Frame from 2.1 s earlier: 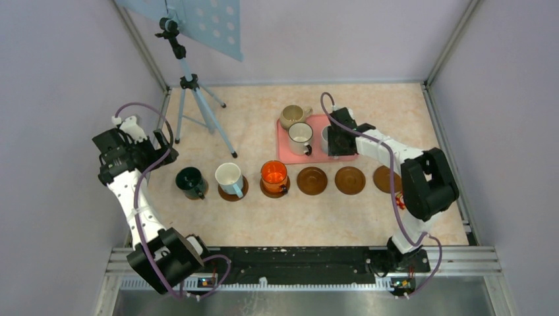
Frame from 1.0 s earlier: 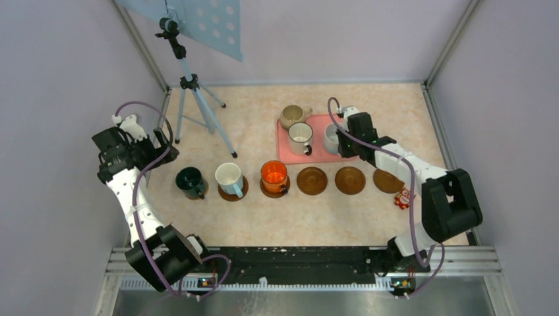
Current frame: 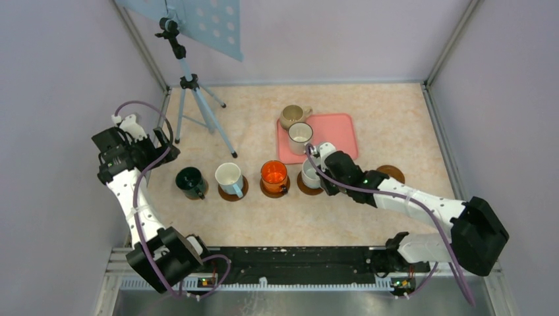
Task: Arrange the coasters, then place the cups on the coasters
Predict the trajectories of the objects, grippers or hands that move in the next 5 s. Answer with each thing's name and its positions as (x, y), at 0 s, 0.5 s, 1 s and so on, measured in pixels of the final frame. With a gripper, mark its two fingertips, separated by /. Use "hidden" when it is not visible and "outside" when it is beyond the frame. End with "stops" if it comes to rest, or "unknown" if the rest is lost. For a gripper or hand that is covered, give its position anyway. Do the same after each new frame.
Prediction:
robot's right gripper: (323, 183)/(325, 182) (321, 182)/(324, 181) (321, 185)/(323, 183) (314, 185)/(325, 179) (322, 170)/(331, 164) (327, 182)/(335, 176) (327, 186)/(337, 179) (307, 154)/(319, 145) (304, 150)/(314, 143) (307, 153)/(315, 149) (312, 146)/(314, 145)

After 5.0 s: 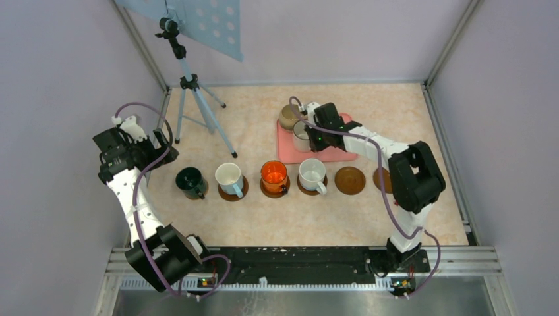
white mug with black rim: (304, 136) (330, 148) (348, 163) (351, 171) stops
robot's right gripper: (313, 145)/(315, 144) (344, 149)/(346, 148) (359, 180)/(361, 179) (360, 179)/(362, 178) (358, 181)/(364, 178) (356, 183)/(365, 175) (361, 183)/(369, 174) (361, 181)/(369, 172) (340, 146)/(351, 133) (322, 122)/(325, 106) (314, 112)/(312, 97)

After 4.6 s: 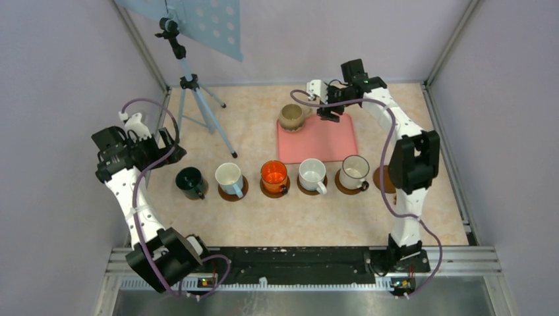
round beige mug: (293, 117) (293, 117) (293, 117) (293, 118) (293, 118) (293, 119) (303, 119) (334, 118) (365, 117) (386, 135) (394, 164)
robot's left gripper: (163, 156)/(185, 151) (163, 160)/(186, 154) (162, 161)/(185, 156) (161, 161)/(184, 155) (162, 162)/(185, 156) (162, 162)/(185, 157) (163, 162)/(186, 157) (167, 160)/(189, 156) (174, 157)/(194, 155) (184, 155)/(204, 154) (185, 155)/(205, 155)
robot's right gripper: (321, 119)/(321, 103) (314, 113)/(311, 99) (312, 118)/(308, 104) (310, 123)/(306, 112) (310, 130)/(309, 121) (307, 128)/(308, 120) (304, 125)/(304, 122) (314, 124)/(315, 122) (361, 114)/(363, 112) (409, 153)/(412, 151) (403, 181)/(405, 179)

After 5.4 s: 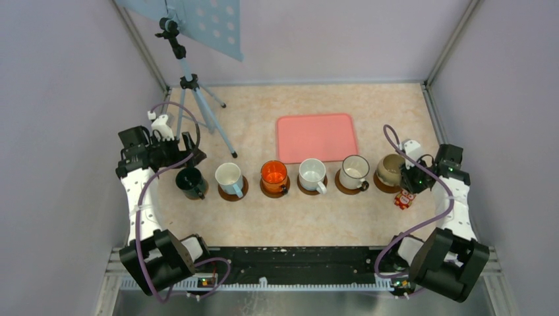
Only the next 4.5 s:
robot's left gripper: (185, 156)/(205, 154) (185, 156)/(205, 155) (186, 156)/(206, 155) (186, 156)/(206, 155) (185, 156)/(205, 155) (185, 156)/(205, 156) (185, 157)/(206, 156) (183, 147)/(205, 149) (214, 142)/(233, 154) (224, 134)/(243, 147)
robot's right gripper: (402, 184)/(405, 182) (402, 186)/(405, 184) (402, 188)/(407, 185) (399, 192)/(408, 187) (400, 188)/(411, 181) (399, 192)/(407, 186) (398, 187)/(409, 180) (397, 154)/(415, 146) (368, 143)/(384, 132) (354, 151)/(371, 140)

